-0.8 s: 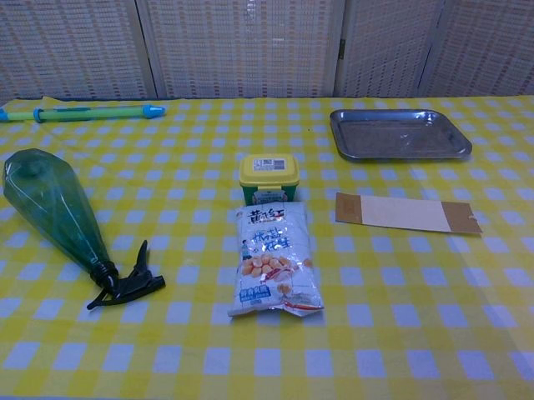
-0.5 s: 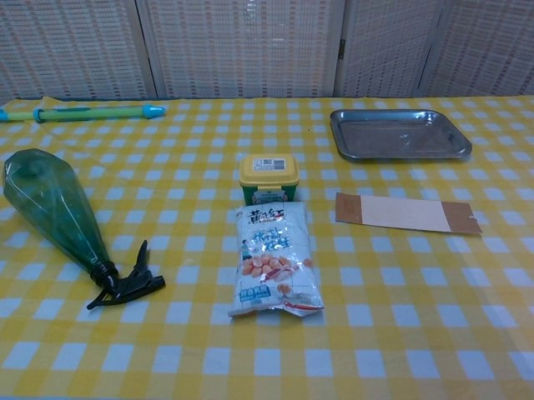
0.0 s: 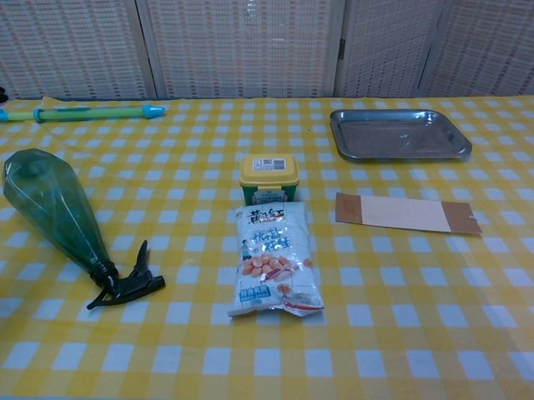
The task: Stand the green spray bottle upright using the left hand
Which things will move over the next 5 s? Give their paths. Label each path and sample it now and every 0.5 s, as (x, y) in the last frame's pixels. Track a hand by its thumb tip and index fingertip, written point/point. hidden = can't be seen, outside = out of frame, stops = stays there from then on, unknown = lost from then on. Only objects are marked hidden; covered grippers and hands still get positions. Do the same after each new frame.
green spray bottle: (72, 225) (72, 225) (72, 225) (74, 223) (83, 200) (87, 187) (86, 189) (86, 189) (85, 190) (80, 187) (62, 132)
left robot hand: (0, 196)/(8, 98) (54, 263)/(105, 160) (73, 270)/(137, 185) (89, 268)/(146, 192) (112, 238)/(154, 166) (122, 220)/(145, 170) (120, 223)/(137, 188) (123, 227)/(140, 196) (132, 228)/(142, 208) (134, 213)/(137, 194) (116, 127)/(110, 108)

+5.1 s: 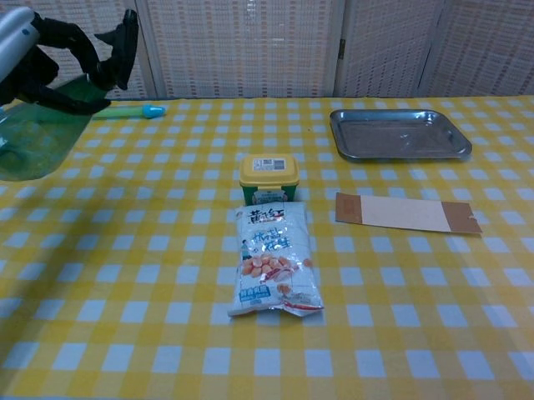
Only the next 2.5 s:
green spray bottle: (57, 115) (25, 106) (22, 125) (26, 132) (27, 136) (28, 138)
left robot hand: (110, 102)/(101, 82) (23, 31)/(17, 23) (11, 53)/(0, 40) (21, 72)/(5, 43) outside outside

